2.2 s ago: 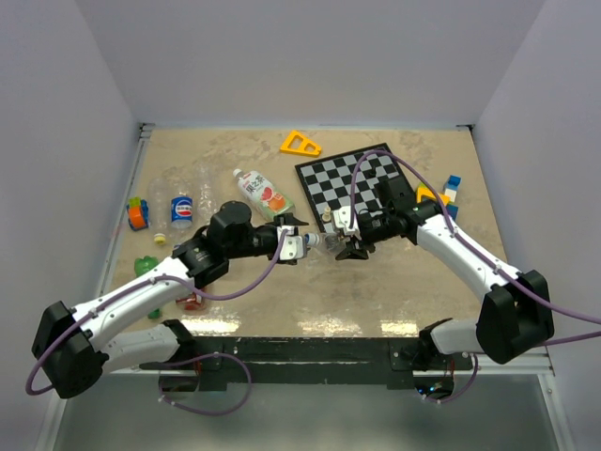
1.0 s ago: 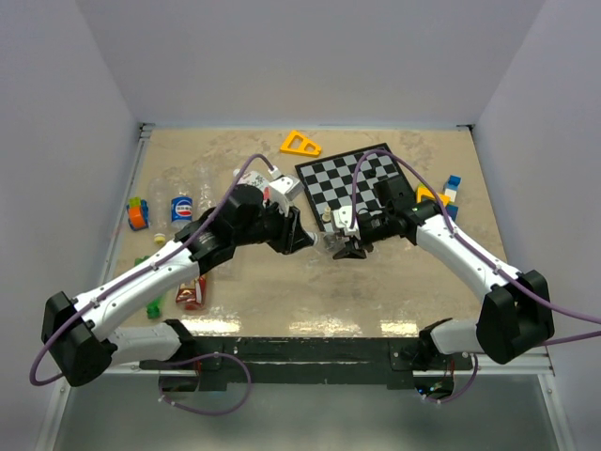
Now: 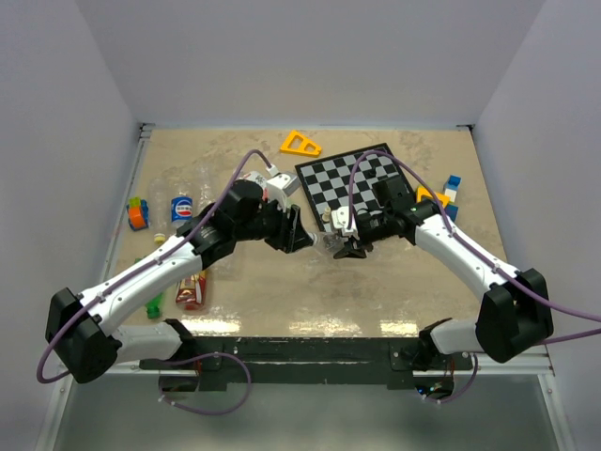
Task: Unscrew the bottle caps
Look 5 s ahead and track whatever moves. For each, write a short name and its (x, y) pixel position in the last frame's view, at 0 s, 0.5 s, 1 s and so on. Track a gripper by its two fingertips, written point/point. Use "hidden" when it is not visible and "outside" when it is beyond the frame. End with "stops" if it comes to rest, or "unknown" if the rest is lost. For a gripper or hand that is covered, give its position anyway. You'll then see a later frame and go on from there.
robot's left gripper: (300, 233)/(312, 241) (287, 219)/(304, 240) (276, 210)/(292, 247) (287, 217)/(297, 255) (291, 221)/(299, 258) (297, 225)/(302, 262) (307, 231)/(309, 262) (312, 236)/(313, 255) (313, 242)/(314, 254) (308, 243)/(313, 250) (305, 245)/(311, 248)

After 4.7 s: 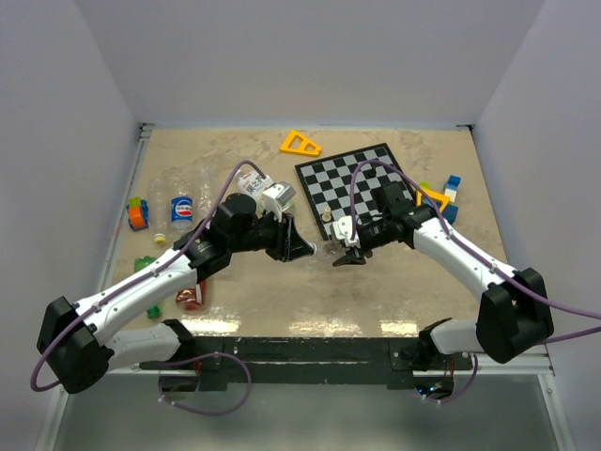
robot's left gripper: (305, 245)/(312, 249) (304, 244)/(311, 247) (303, 243)/(310, 245) (301, 241)/(307, 244) (299, 240)/(305, 242) (299, 240)/(306, 242) (300, 241)/(306, 243) (290, 235)/(307, 243) (257, 206)/(280, 238) (288, 219)/(295, 258) (305, 233)/(307, 264)

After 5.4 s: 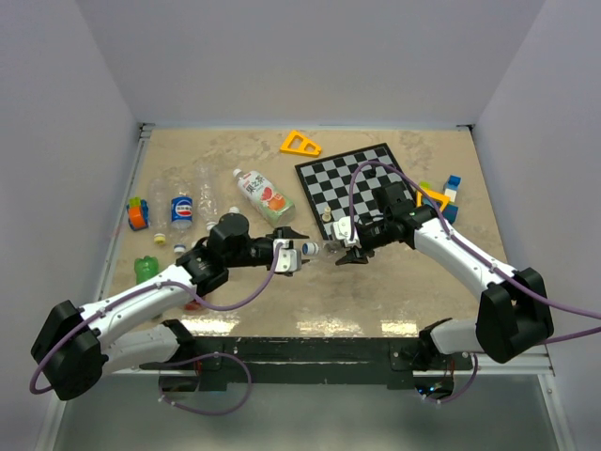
clear plastic bottle: (346, 247) (346, 247) (346, 247) (346, 247) (346, 247) (346, 247) (346, 247) (346, 247) (346, 246) (334, 226) (334, 225)
blue and white bottle cap: (309, 248) (311, 249) (307, 246) (304, 234) hidden hidden hidden hidden (243, 160) stops
robot's left gripper: (309, 238)/(309, 259) (310, 244)/(311, 255) (303, 243)/(308, 249) (298, 237)/(305, 237) (280, 225)/(288, 227) (244, 154)/(252, 155) (236, 149)/(244, 149) (238, 158)/(250, 158) (233, 138)/(258, 138) (274, 183)/(293, 193) (310, 205)/(327, 213)
robot's right gripper: (336, 262)/(332, 247) (336, 262)/(332, 248) (335, 261)/(331, 247) (336, 262)/(332, 247) (336, 262)/(332, 247) (336, 262)/(332, 247) (336, 261)/(332, 246) (336, 261)/(332, 246) (335, 259)/(332, 245) (323, 235)/(324, 221) (322, 234)/(322, 221)

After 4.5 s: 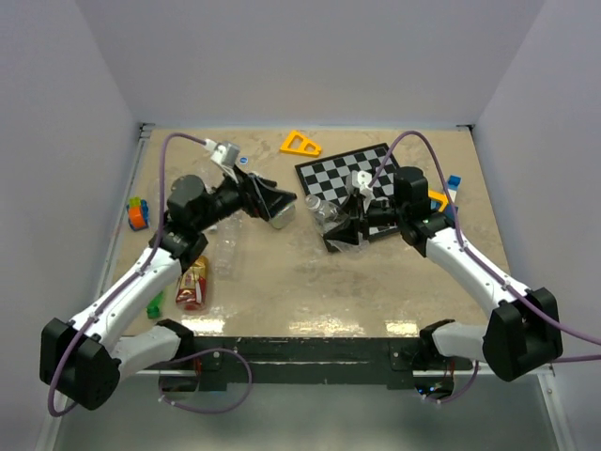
clear plastic bottle: (334, 225) (334, 225) (334, 225) (334, 225) (334, 225) (333, 225) (314, 218) (248, 152) (237, 146) (230, 144) (224, 142)
robot's left gripper: (275, 183)/(294, 193) (310, 205)/(327, 213) (312, 192)/(324, 196) (318, 194)/(326, 197) (320, 197)/(326, 199) (318, 198)/(324, 201) (290, 184)/(299, 186) (227, 112)/(239, 112) (212, 104)/(224, 103) (213, 106)/(223, 106) (216, 113)/(227, 112)
robot's right gripper: (323, 235)/(324, 221) (322, 234)/(322, 221) (322, 234)/(322, 221) (322, 234)/(322, 221) (321, 235)/(322, 222) (321, 238)/(322, 221) (325, 245)/(325, 213) (333, 237)/(337, 203) stops

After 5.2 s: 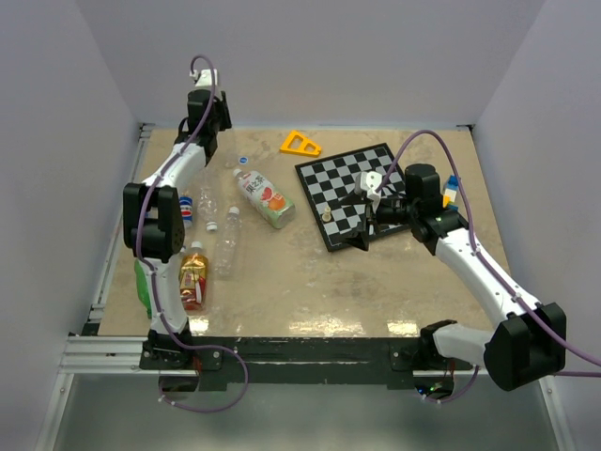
robot's left gripper: (216, 113)/(226, 112) (211, 116)/(230, 115) (201, 109)/(232, 107) (180, 107)/(216, 104) (177, 170)/(213, 170) (182, 191)/(216, 194) stops
robot's right gripper: (334, 237)/(339, 203) (334, 237)/(339, 203) (335, 236)/(339, 202) (339, 236)/(344, 201) (343, 208)/(354, 171) (287, 210)/(295, 176) (257, 199)/(273, 172) (244, 198)/(261, 173) (253, 204)/(272, 181) (257, 212)/(276, 192) (259, 208)/(275, 191)

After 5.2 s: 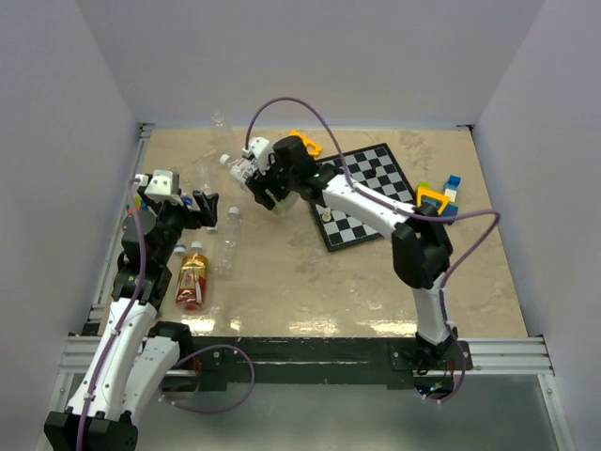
fruit-label bottle with white cap: (260, 184) (336, 170) (332, 213) (333, 224) (334, 235) (335, 237) (335, 236) (331, 241) (327, 247) (326, 244) (327, 240)
robot's left gripper: (181, 190)/(216, 194) (218, 188)/(241, 199) (265, 215)/(279, 229) (273, 227)/(287, 237) (274, 228)/(289, 233) (286, 232)/(297, 234) (289, 230)/(294, 230) (292, 217)/(298, 221) (295, 220)/(302, 223) (293, 214)/(300, 216) (292, 210)/(299, 212)
robot's right gripper: (259, 198)/(273, 178) (337, 194)/(349, 166) (340, 234)/(343, 205) (340, 247)/(340, 218) (341, 254)/(339, 227) (341, 255)/(338, 228) (341, 255)/(338, 228) (337, 261)/(333, 227) (322, 258)/(319, 226) (317, 257)/(317, 225) (316, 254)/(316, 234)

